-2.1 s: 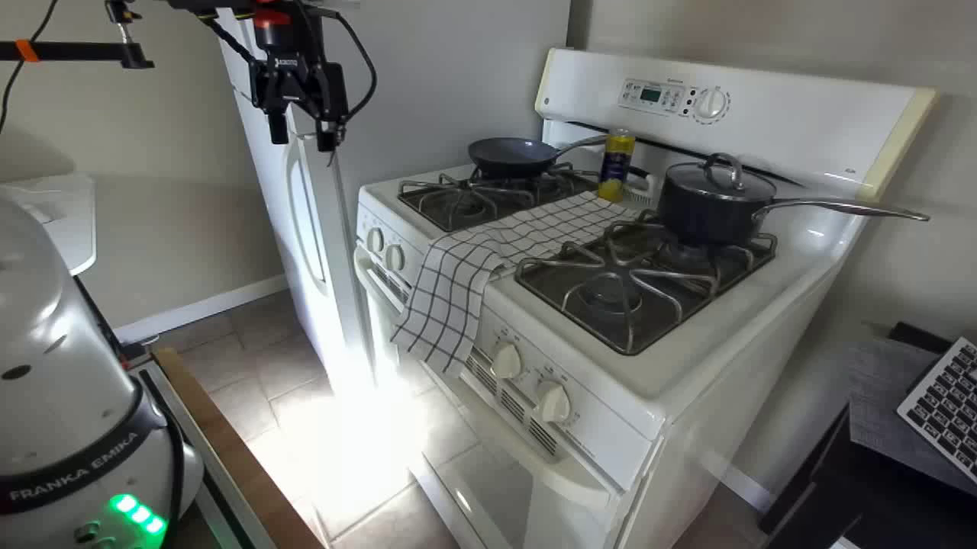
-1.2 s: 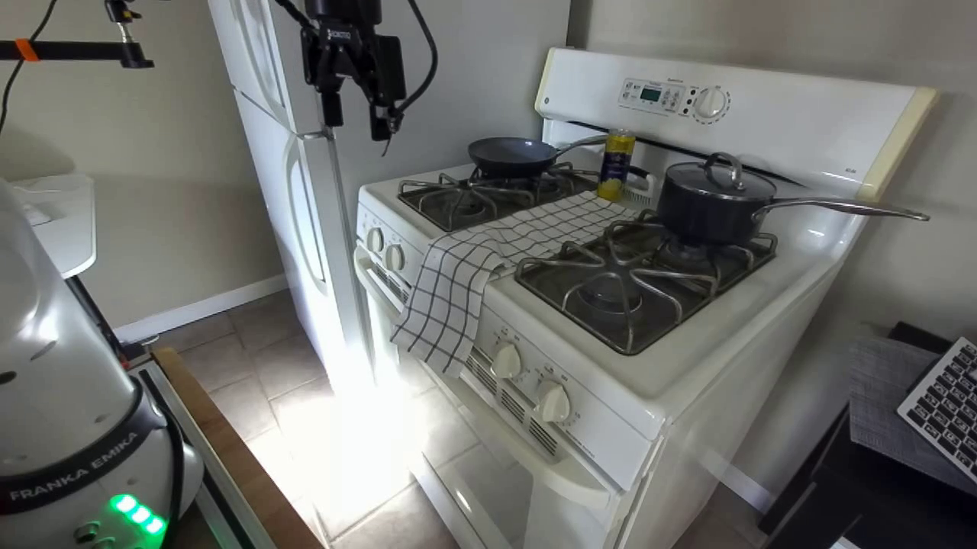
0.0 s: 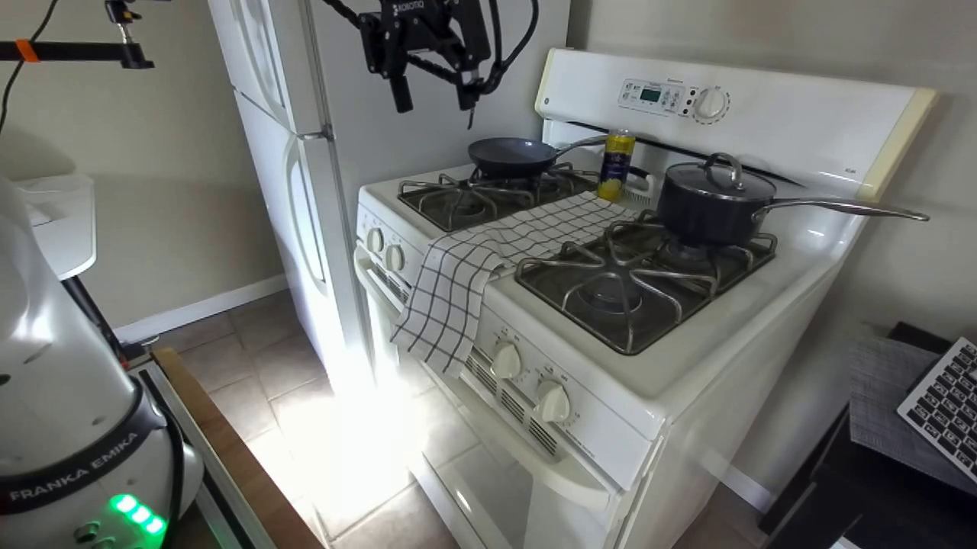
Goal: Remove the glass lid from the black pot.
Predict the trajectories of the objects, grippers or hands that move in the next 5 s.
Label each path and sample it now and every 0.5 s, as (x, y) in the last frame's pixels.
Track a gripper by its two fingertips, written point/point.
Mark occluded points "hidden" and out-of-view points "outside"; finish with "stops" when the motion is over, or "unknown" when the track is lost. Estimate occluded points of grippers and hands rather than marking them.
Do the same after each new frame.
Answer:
black robot gripper: (405, 110)/(467, 108) (463, 104)/(530, 82) (467, 102)/(534, 81) (572, 75)/(651, 61) (629, 59)/(712, 54) (662, 49)/(745, 52) (687, 71)/(765, 76) (708, 110)/(780, 112) (718, 131)/(786, 133) (706, 137)/(770, 139) (698, 152)/(751, 154)

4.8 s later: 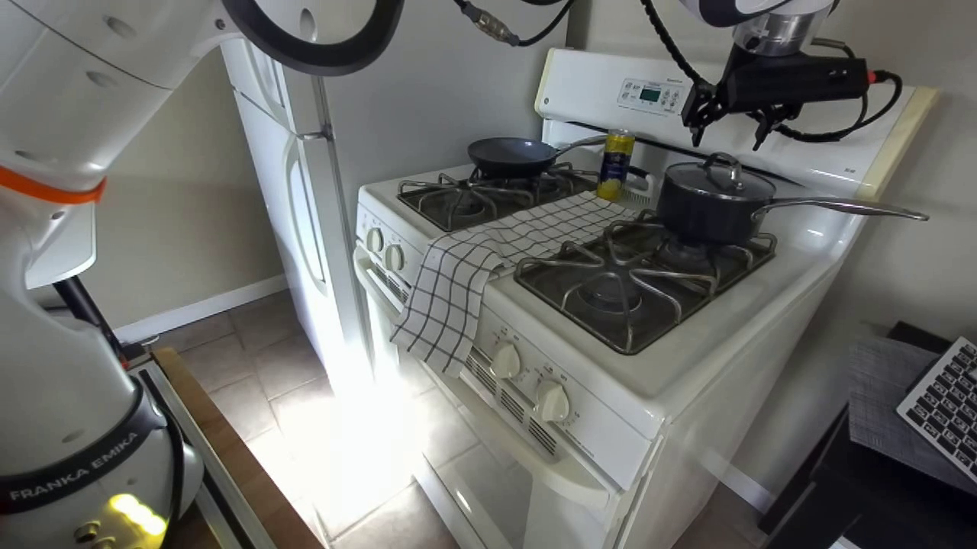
glass pot lid: (721, 180) (721, 180) (720, 180) (719, 180) (720, 179) (723, 170) (719, 151) (686, 122) (633, 114) (607, 140) (585, 171)
black robot gripper: (695, 146)/(754, 149) (703, 160)/(746, 161) (713, 164)/(737, 165) (709, 168)/(739, 169) (716, 168)/(734, 169) (723, 158)/(733, 159) (720, 139)/(730, 140) (686, 110)/(697, 112) (632, 103)/(643, 104) (606, 128)/(618, 130) (586, 158)/(597, 160)

